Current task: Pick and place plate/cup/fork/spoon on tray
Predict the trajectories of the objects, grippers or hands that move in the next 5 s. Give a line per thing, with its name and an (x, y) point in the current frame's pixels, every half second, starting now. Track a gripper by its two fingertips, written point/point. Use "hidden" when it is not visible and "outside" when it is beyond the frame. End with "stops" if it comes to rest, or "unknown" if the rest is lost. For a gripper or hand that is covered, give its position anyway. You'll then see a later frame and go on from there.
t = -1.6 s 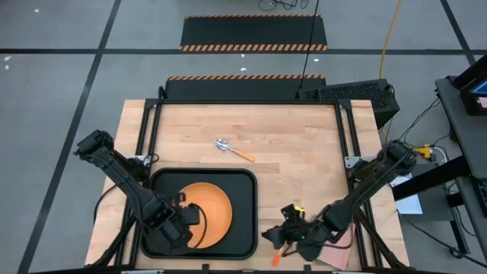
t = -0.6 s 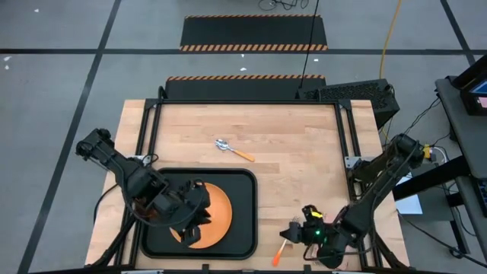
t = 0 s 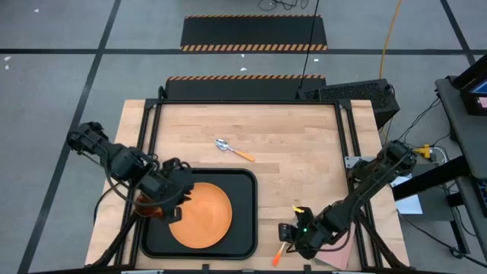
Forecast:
fork with orange handle: (285, 241) (285, 241) (285, 241) (285, 240) (284, 237) (286, 236) (287, 236) (285, 235) (270, 232) (253, 220) (241, 209)
robot's left gripper: (191, 194)/(191, 199) (192, 190)/(193, 195) (194, 186)/(195, 190) (198, 178)/(199, 182) (199, 174)/(200, 179) (199, 174)/(200, 178) (199, 174)/(200, 179) (199, 174)/(200, 179) (198, 174)/(199, 179) (191, 170)/(192, 174) (188, 165)/(189, 169)
robot's right gripper: (285, 238)/(293, 239) (285, 236)/(294, 237) (284, 230)/(293, 231) (287, 228)/(291, 229) (282, 221)/(287, 221) (281, 225)/(289, 225) (282, 225)/(287, 225) (283, 226)/(284, 226) (269, 223)/(269, 223) (249, 209)/(249, 209) (238, 190)/(238, 190)

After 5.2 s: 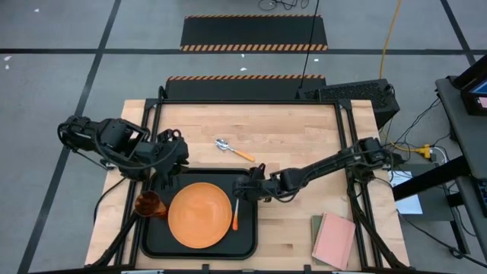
robot's left gripper: (189, 164)/(189, 169) (189, 163)/(189, 168) (189, 163)/(189, 168) (189, 163)/(189, 168) (189, 163)/(189, 168) (188, 164)/(189, 168) (189, 164)/(189, 169) (188, 167)/(188, 172) (188, 167)/(188, 172) (185, 160)/(185, 165) (186, 150)/(189, 154)
robot's right gripper: (236, 193)/(236, 193) (236, 201)/(236, 201) (237, 201)/(237, 201) (238, 202)/(239, 202) (237, 203)/(239, 203) (232, 209)/(237, 209) (235, 221)/(239, 221) (235, 225)/(239, 226) (234, 218)/(238, 219) (234, 177)/(237, 177) (236, 141)/(240, 140)

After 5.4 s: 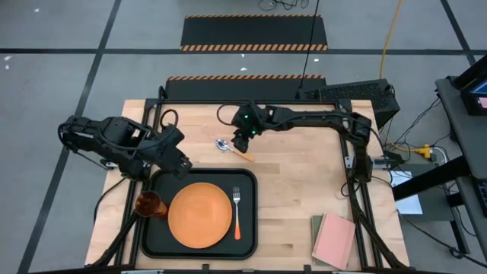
spoon with wooden handle: (234, 150) (234, 150) (236, 154) (238, 158) (241, 158) (242, 159) (233, 175) (225, 184) (221, 163) (217, 142) (209, 136)
robot's left gripper: (186, 156)/(189, 159) (189, 163)/(193, 166) (189, 165)/(192, 167) (188, 161)/(191, 163) (185, 154)/(188, 157) (160, 148)/(162, 151) (159, 148)/(160, 152) (175, 161)/(176, 165) (200, 160)/(200, 169) (226, 150)/(227, 158) (227, 147)/(227, 148)
robot's right gripper: (231, 140)/(233, 133) (227, 150)/(229, 141) (229, 150)/(231, 143) (235, 158)/(235, 157) (240, 153)/(240, 153) (239, 161)/(239, 161) (234, 180)/(234, 180) (222, 178)/(222, 178) (221, 146)/(221, 146) (218, 134)/(218, 134) (217, 133)/(217, 133)

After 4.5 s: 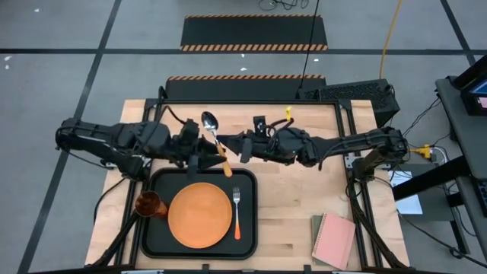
spoon with wooden handle: (217, 142) (209, 136) (205, 129) (208, 122) (210, 114) (215, 112) (221, 112) (224, 118) (226, 127) (228, 126) (227, 144)
robot's left gripper: (226, 150)/(227, 158) (227, 147)/(227, 148) (207, 121)/(207, 122) (214, 117)/(214, 118) (220, 116)/(221, 116) (230, 113)/(230, 113) (233, 115)/(234, 115) (233, 116)/(234, 116) (229, 126)/(234, 129) (227, 128)/(229, 129) (228, 132)/(228, 133)
robot's right gripper: (218, 134)/(218, 134) (217, 133)/(217, 133) (236, 135)/(238, 134) (226, 143)/(230, 140) (220, 137)/(232, 125) (226, 131)/(236, 121) (229, 130)/(234, 125) (231, 129)/(233, 126) (232, 132)/(234, 130) (233, 135)/(233, 135) (233, 137)/(233, 137)

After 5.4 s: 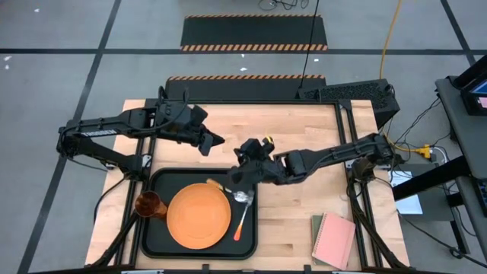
spoon with wooden handle: (228, 190) (230, 193) (230, 193) (230, 193) (230, 193) (227, 191) (228, 184) (228, 184) (228, 183) (230, 182) (232, 181)
robot's left gripper: (222, 138)/(224, 140) (210, 150)/(212, 153) (200, 156)/(202, 159) (199, 170)/(201, 173) (201, 168)/(204, 170) (202, 167)/(204, 170) (201, 167)/(204, 170) (201, 167)/(204, 170) (201, 167)/(204, 170) (202, 168)/(204, 171) (202, 170)/(206, 177)
robot's right gripper: (235, 149)/(235, 149) (232, 173)/(232, 173) (230, 185)/(232, 180) (231, 195)/(232, 187) (229, 194)/(229, 186) (229, 200)/(229, 194) (229, 191)/(229, 185) (229, 187)/(231, 181) (230, 184)/(230, 183) (228, 180)/(228, 180) (233, 182)/(233, 182)

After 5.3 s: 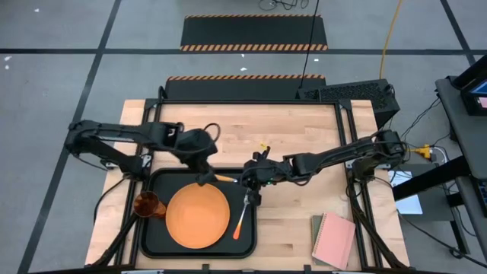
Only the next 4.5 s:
spoon with wooden handle: (234, 180) (234, 185) (233, 187) (213, 171) (193, 150) (188, 144) stops
robot's left gripper: (212, 170)/(217, 180) (219, 180)/(222, 186) (220, 188)/(220, 189) (199, 172)/(199, 173) (177, 151)/(178, 152) (172, 150)/(172, 151) stops
robot's right gripper: (236, 180)/(236, 180) (238, 182)/(238, 182) (238, 184)/(238, 183) (238, 181)/(240, 177) (241, 195)/(244, 195) (239, 206)/(243, 206) (234, 199)/(244, 202) (236, 205)/(246, 208) (236, 205)/(245, 208) (234, 201)/(238, 202)

